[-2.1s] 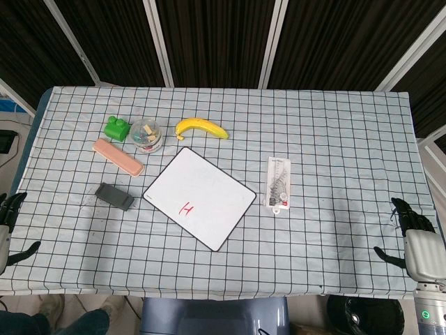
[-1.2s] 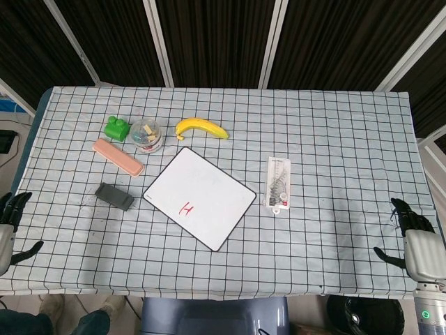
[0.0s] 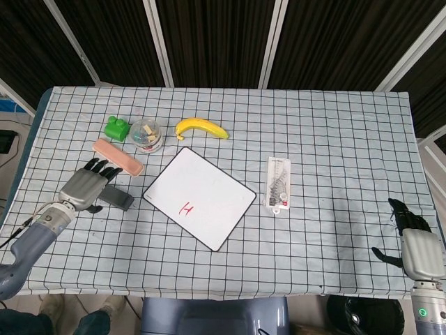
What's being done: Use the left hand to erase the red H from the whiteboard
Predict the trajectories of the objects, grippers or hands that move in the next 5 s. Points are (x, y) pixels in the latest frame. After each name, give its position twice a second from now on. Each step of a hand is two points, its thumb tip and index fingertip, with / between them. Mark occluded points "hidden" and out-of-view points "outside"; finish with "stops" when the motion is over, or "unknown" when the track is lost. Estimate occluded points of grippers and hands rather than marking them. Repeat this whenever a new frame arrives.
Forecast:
dark gray whiteboard eraser: (114, 197) (114, 197) (114, 197) (114, 197) (114, 197) (114, 197) (115, 196) (120, 193) (144, 190) (180, 199) (193, 205)
left robot hand: (102, 208)/(122, 170) (108, 208)/(125, 180) (110, 205)/(123, 183) (111, 205)/(123, 186) (111, 205)/(123, 188) (112, 204)/(123, 188) (112, 204)/(123, 187) (117, 201)/(128, 184) (138, 199)/(152, 180) (173, 206)/(192, 189) (186, 211)/(207, 196)

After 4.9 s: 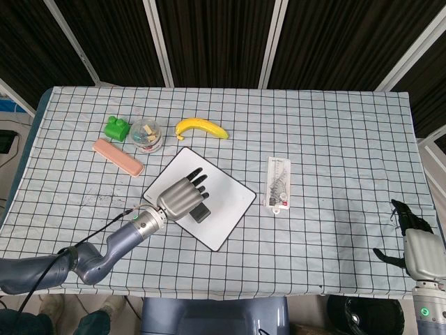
dark gray whiteboard eraser: (193, 206) (194, 204) (191, 207) (188, 209) (183, 209) (192, 200) (187, 198) (152, 191) (118, 194) (110, 196) (110, 197)
left robot hand: (185, 211)/(207, 197) (186, 209)/(208, 195) (183, 212)/(205, 198) (180, 214)/(202, 200) (176, 215)/(198, 200) (185, 207)/(206, 191) (180, 204)/(200, 188) (147, 199)/(163, 180) (114, 204)/(127, 183) (107, 206)/(118, 185) (107, 209)/(121, 181)

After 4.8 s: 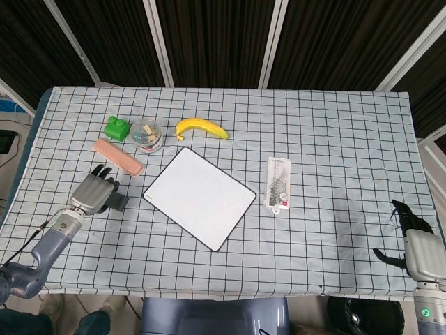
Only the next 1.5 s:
left robot hand: (107, 207)/(117, 187) (108, 211)/(128, 173) (93, 209)/(108, 163) (61, 237)/(68, 186)

